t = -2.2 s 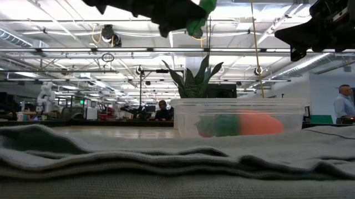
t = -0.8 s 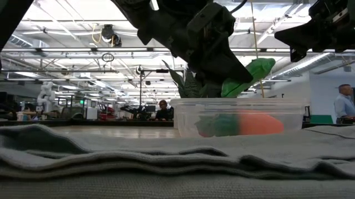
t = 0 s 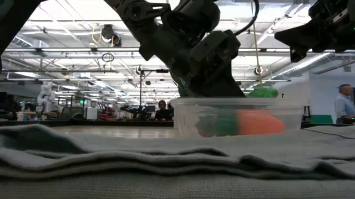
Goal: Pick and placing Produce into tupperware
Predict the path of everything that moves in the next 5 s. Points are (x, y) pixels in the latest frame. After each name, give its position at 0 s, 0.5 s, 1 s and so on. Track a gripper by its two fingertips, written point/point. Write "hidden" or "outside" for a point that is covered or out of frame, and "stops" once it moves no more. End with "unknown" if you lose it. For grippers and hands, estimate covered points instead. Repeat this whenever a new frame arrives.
green toy vegetable: (251, 102) (252, 111) hidden hidden hidden hidden hidden hidden hidden hidden hidden
clear plastic container: (240, 119) (230, 119) stops
robot's left gripper: (248, 115)/(252, 111) (250, 122)/(253, 119) (252, 121)/(255, 119) (254, 100)/(257, 93) (229, 85)/(230, 84) (221, 99)/(221, 99) (220, 109)/(220, 109) (230, 94)/(230, 94) (253, 68)/(253, 68) (265, 77)/(265, 77) (261, 97)/(261, 97)

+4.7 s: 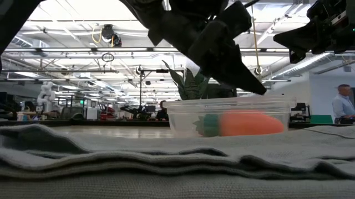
orange toy carrot: (243, 124) (243, 124) (243, 124) (246, 124) (249, 124) stops
red toy strawberry with green leaves: (208, 126) (208, 126) (208, 126) (204, 126) (201, 127) stops
robot's left gripper: (264, 91)/(264, 91) (252, 95)/(252, 95) (229, 111)/(229, 111) (220, 118)/(220, 118) (214, 122)/(214, 122) (215, 108)/(215, 108) (203, 105)/(203, 105) (189, 102)/(189, 102) (188, 102)/(188, 102) (192, 99)/(192, 99) (190, 107)/(190, 107)

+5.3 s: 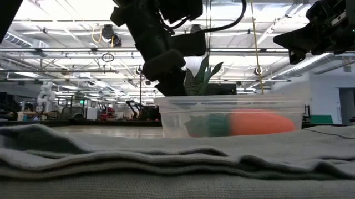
clear plastic container: (231, 118) (240, 118) (243, 117) (247, 117) stops
orange toy carrot: (252, 124) (260, 123) (263, 123) (267, 123) stops
robot's left gripper: (189, 113)/(189, 113) (189, 114)/(189, 114) (188, 113)/(188, 113) (195, 93)/(195, 93) (176, 38)/(176, 38) (149, 45)/(149, 45) (117, 36)/(117, 36) (95, 43)/(95, 43) (96, 43)/(96, 43) (84, 45)/(84, 45) (83, 48)/(83, 48)
robot's right gripper: (273, 41)/(273, 41) (273, 41)/(273, 41) (273, 41)/(273, 41) (273, 41)/(273, 41) (273, 42)/(273, 42) (273, 42)/(273, 42) (274, 37)/(274, 37) (277, 31)/(277, 31) (280, 28)/(280, 28) stops

